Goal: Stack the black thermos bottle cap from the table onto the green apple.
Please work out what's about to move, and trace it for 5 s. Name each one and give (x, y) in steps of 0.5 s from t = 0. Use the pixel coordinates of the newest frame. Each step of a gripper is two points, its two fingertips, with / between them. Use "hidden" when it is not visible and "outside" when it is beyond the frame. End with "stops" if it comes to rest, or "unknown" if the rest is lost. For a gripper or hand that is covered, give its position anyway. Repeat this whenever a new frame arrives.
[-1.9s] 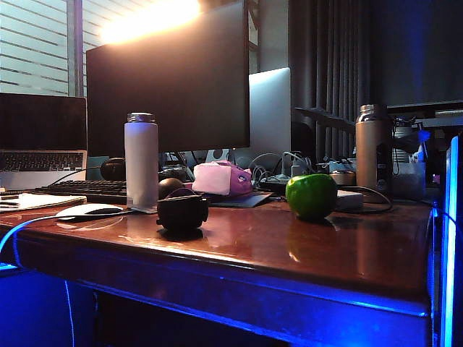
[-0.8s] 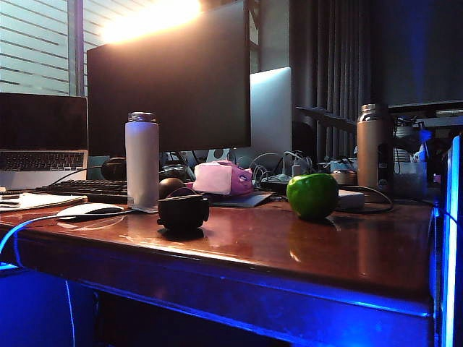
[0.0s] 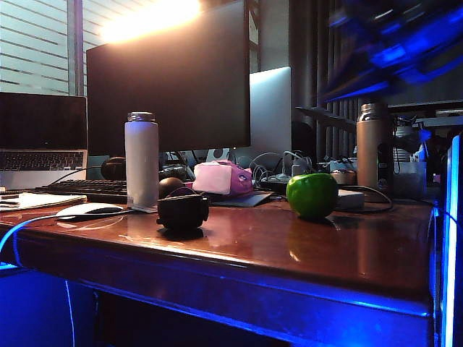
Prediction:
black thermos bottle cap: (183, 213) (183, 213) (183, 213) (183, 213) (183, 213) (183, 213) (183, 213) (182, 213) (199, 170) (251, 141) (304, 121)
robot's right gripper: (317, 99)/(319, 99) (265, 102)/(266, 102) (207, 154)/(241, 164) (180, 181)/(214, 182) (166, 190)/(199, 187) (160, 202)/(193, 197) (157, 216)/(190, 207) (162, 215)/(187, 208) (174, 180)/(200, 172) (239, 120)/(268, 110) (290, 124)/(318, 116)

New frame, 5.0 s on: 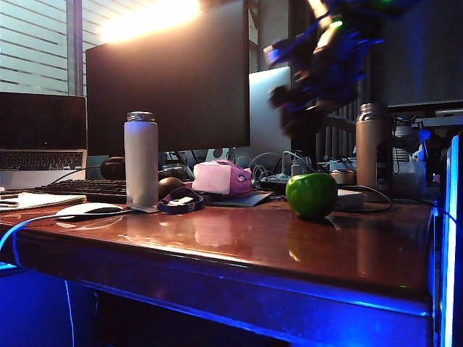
black thermos bottle cap: (302, 122) (319, 114) (325, 112) (324, 125) (308, 138) (307, 150) (307, 157) stops
robot's right gripper: (286, 127)/(314, 118) (310, 102)/(333, 111) (310, 105)/(332, 116) (308, 120)/(331, 131) (291, 133)/(311, 142) (293, 152)/(313, 154) (293, 158)/(314, 160) (293, 160)/(313, 162) (293, 162)/(313, 163) (292, 162)/(315, 163) (293, 172)/(320, 174)

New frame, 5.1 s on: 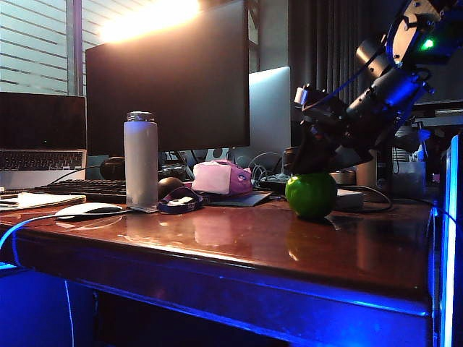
robot's right gripper: (293, 172)/(321, 174) (308, 159)/(335, 161) (320, 127)/(348, 130) outside outside outside outside outside outside outside outside

